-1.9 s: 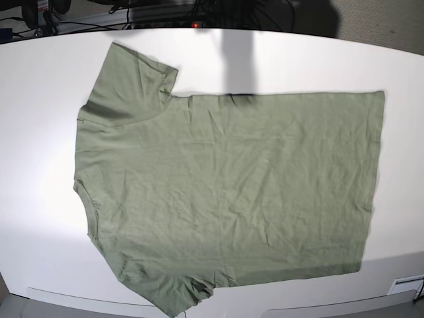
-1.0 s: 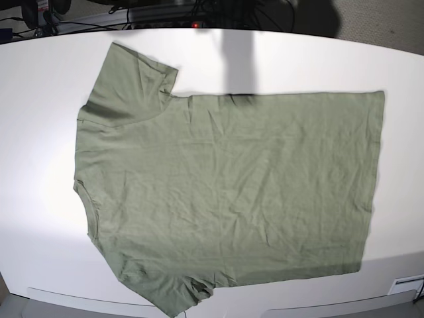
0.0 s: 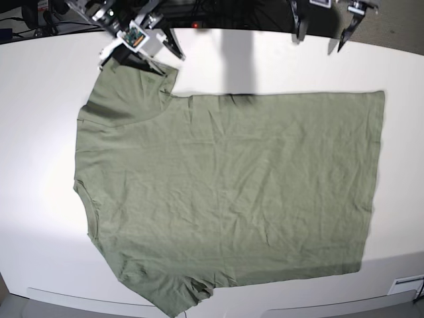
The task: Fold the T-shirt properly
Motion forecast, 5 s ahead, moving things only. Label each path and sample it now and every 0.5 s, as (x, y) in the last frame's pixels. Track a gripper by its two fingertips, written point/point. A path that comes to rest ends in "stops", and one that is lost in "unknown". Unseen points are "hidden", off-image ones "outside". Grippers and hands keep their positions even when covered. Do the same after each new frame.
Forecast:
robot's left gripper: (333, 50)/(300, 39) (351, 72)/(329, 55) (342, 80)/(324, 57) (351, 107)/(338, 80) (372, 105)/(360, 81) (374, 104)/(362, 80) (363, 92)/(358, 76) (363, 98)/(359, 82) (363, 100)/(358, 83) (365, 95)/(360, 82) (360, 88)/(360, 88)
robot's right gripper: (181, 49)/(166, 66) (170, 80)/(157, 99) (145, 79)/(132, 97) (144, 72)/(132, 90) (143, 71)/(130, 89) (144, 71)/(131, 89) stops

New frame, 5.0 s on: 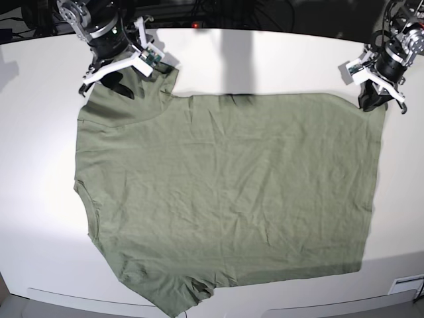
green T-shirt: (219, 183) (219, 183) (219, 183) (219, 183) (219, 183) (219, 183) (219, 184) (219, 185) (224, 188) (224, 190) (228, 191)
robot's left gripper: (360, 88)/(360, 88) (360, 88)/(360, 88) (360, 89)/(360, 88) (360, 88)/(360, 88) (360, 88)/(360, 88) (360, 88)/(360, 88) (360, 88)/(360, 88) (361, 86)/(361, 85) (364, 97)/(364, 96) (344, 130)/(343, 130) (374, 122)/(373, 122)
robot's right gripper: (146, 73)/(134, 91) (149, 55)/(127, 83) (140, 33)/(124, 61) (111, 33)/(98, 62) (113, 38)/(102, 64) (107, 44)/(106, 48) (103, 46)/(102, 47) (110, 69)/(109, 70) (113, 117)/(112, 118) (112, 133)/(111, 134) (120, 132)/(119, 133)

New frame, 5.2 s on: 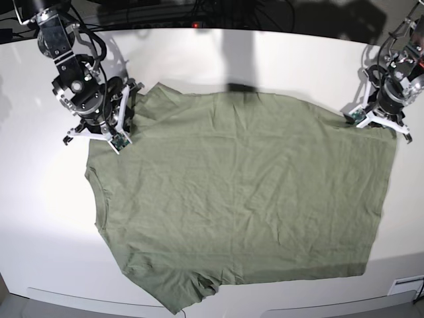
green T-shirt: (231, 192) (230, 198) (229, 208) (229, 214) (229, 216) stops
robot's left gripper: (373, 124)/(372, 123) (376, 144)/(376, 143) (377, 167)/(376, 166) (364, 192)/(364, 192) (366, 198)/(366, 197) (375, 189)/(374, 189) (365, 192)/(364, 191) (363, 194)/(362, 193) (365, 206)/(360, 201) (384, 215)/(375, 210) (362, 215)/(351, 212)
robot's right gripper: (119, 132)/(118, 133) (124, 165)/(123, 165) (140, 199)/(139, 200) (139, 218)/(138, 218) (136, 219)/(135, 219) (129, 220)/(128, 221) (128, 214)/(127, 215) (135, 232)/(114, 243) (131, 235)/(109, 245) (135, 226)/(113, 233) (162, 205)/(139, 214)

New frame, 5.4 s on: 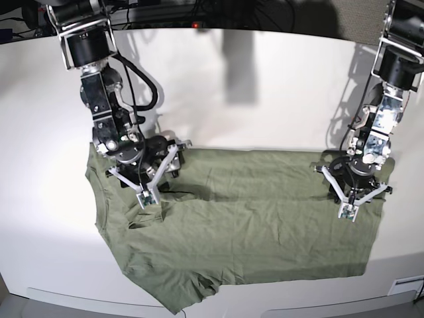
robot's left gripper: (347, 204)/(337, 201) (347, 204)/(337, 200) (348, 204)/(338, 200) (350, 197)/(340, 194) (344, 187)/(334, 184) (349, 189)/(339, 187) (352, 185)/(327, 178) (353, 187)/(327, 179) (365, 191)/(339, 184) (349, 189)/(324, 185) (348, 173)/(323, 169)
robot's right gripper: (179, 178)/(157, 187) (184, 197)/(162, 202) (192, 238)/(170, 243) (194, 233)/(171, 242) (158, 203)/(135, 207) (156, 194)/(134, 198) (160, 188)/(133, 193) (160, 190)/(133, 195) (142, 198)/(116, 199) (151, 187)/(125, 191) (152, 172)/(127, 177)

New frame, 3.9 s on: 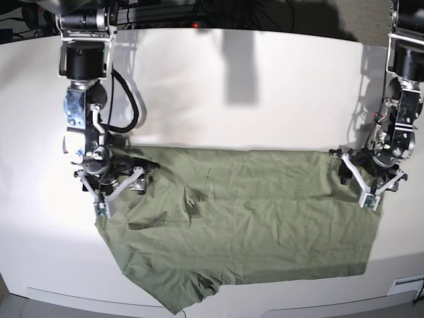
green T-shirt: (230, 217) (230, 217) (230, 217) (231, 214) (232, 211) (238, 197) (235, 178) (228, 153) (226, 142) (225, 137) (225, 135)
robot's left gripper: (368, 190)/(343, 182) (355, 193)/(329, 190) (349, 178)/(324, 173) (348, 168)/(323, 164) (347, 154)/(322, 150) (362, 132)/(337, 129) (361, 115)/(336, 111) (356, 88)/(330, 82) (354, 73)/(328, 65) stops
robot's right gripper: (146, 196)/(119, 198) (151, 189)/(125, 194) (151, 176)/(126, 181) (153, 165)/(127, 170) (137, 144)/(112, 152) (137, 125)/(112, 135) (133, 88)/(107, 101) (113, 64)/(87, 77) (108, 52)/(82, 64) (104, 48)/(78, 60) (103, 46)/(76, 59)

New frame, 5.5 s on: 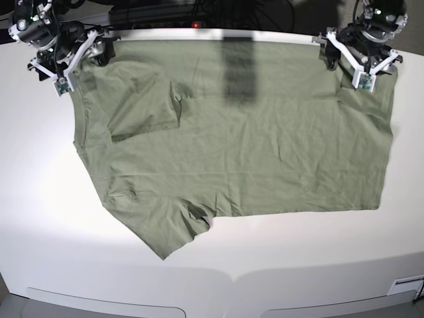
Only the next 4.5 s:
robot's left gripper: (355, 71)/(327, 61) (368, 86)/(338, 76) (372, 109)/(341, 97) (366, 118)/(333, 107) (368, 146)/(334, 136) (380, 220)/(344, 211) (396, 243)/(372, 234) (407, 248)/(385, 247) (387, 202)/(366, 201) (392, 210)/(372, 210)
robot's right gripper: (101, 60)/(74, 74) (102, 67)/(74, 82) (108, 99)/(80, 112) (116, 111)/(86, 122) (117, 155)/(86, 164) (137, 192)/(105, 200) (189, 207)/(156, 224) (188, 202)/(155, 220) (191, 195)/(159, 213) (187, 171)/(157, 189)

